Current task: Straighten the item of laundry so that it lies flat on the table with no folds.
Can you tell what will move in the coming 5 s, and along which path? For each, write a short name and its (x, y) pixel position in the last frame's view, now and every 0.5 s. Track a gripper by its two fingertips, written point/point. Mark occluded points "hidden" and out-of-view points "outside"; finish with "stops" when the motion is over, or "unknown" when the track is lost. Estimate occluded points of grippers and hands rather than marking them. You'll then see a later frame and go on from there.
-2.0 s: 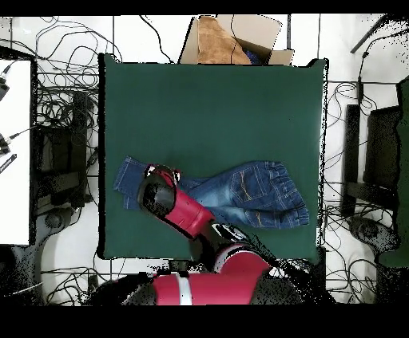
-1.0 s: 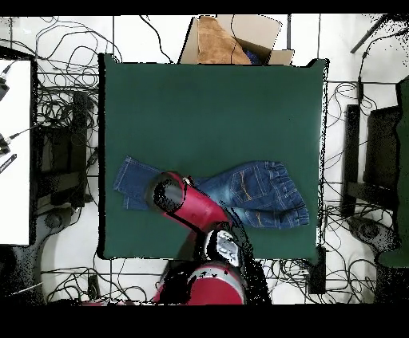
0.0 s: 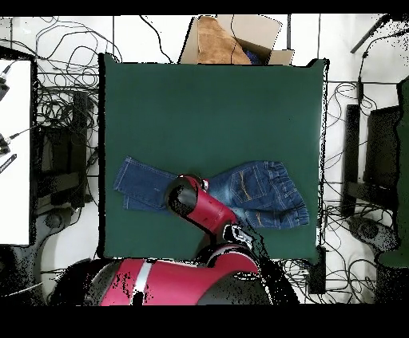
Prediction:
gripper: (188, 179)/(199, 180) (163, 185)/(174, 185) (152, 186)/(163, 186) (152, 176)/(163, 177) (148, 167)/(160, 169) (143, 164)/(154, 167) (133, 156)/(144, 158) (130, 154)/(141, 157) (129, 159)/(140, 161) stops

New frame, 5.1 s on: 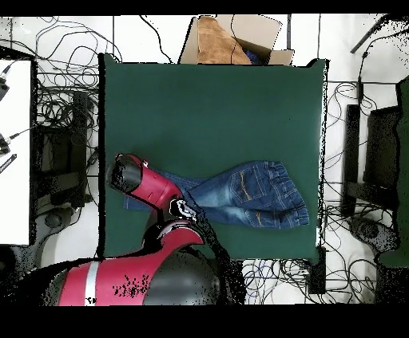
gripper: (129, 158)/(139, 161) (127, 163)/(138, 165) (129, 165)/(141, 166) (145, 144)/(156, 147) (153, 141)/(163, 145) (134, 153)/(145, 156) (127, 158)/(138, 161) (127, 158)/(138, 160) (127, 158)/(138, 160) (134, 159)/(137, 160) (136, 160)/(136, 160)

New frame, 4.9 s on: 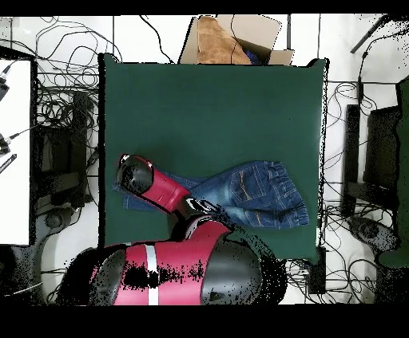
gripper: (136, 160)/(136, 160) (136, 160)/(136, 160) (125, 158)/(135, 160) (125, 158)/(135, 160) (124, 162)/(135, 163) (124, 163)/(135, 164) (125, 160)/(135, 162) (124, 160)/(135, 162) (124, 161)/(135, 163) (127, 163)/(134, 163) (132, 163)/(132, 163)

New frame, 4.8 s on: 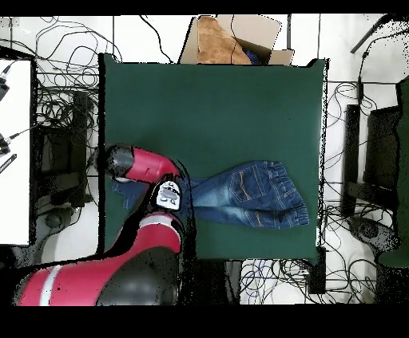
gripper: (131, 163)/(131, 163) (132, 163)/(132, 163) (136, 162)/(136, 162) (142, 157)/(142, 157) (139, 166)/(139, 166) (125, 192)/(125, 192) (133, 196)/(133, 196) (153, 189)/(153, 189) (161, 187)/(161, 187) (163, 195)/(164, 195) (157, 199)/(168, 200)

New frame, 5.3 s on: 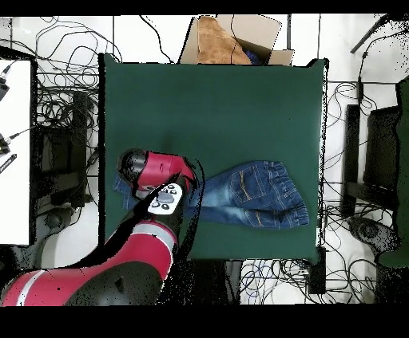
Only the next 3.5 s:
gripper: (156, 199)/(167, 200) (165, 201)/(175, 202) (172, 204)/(182, 206) (173, 191)/(183, 194) (172, 192)/(182, 195) (171, 204)/(181, 206) (167, 215)/(177, 218) (172, 212)/(181, 215)

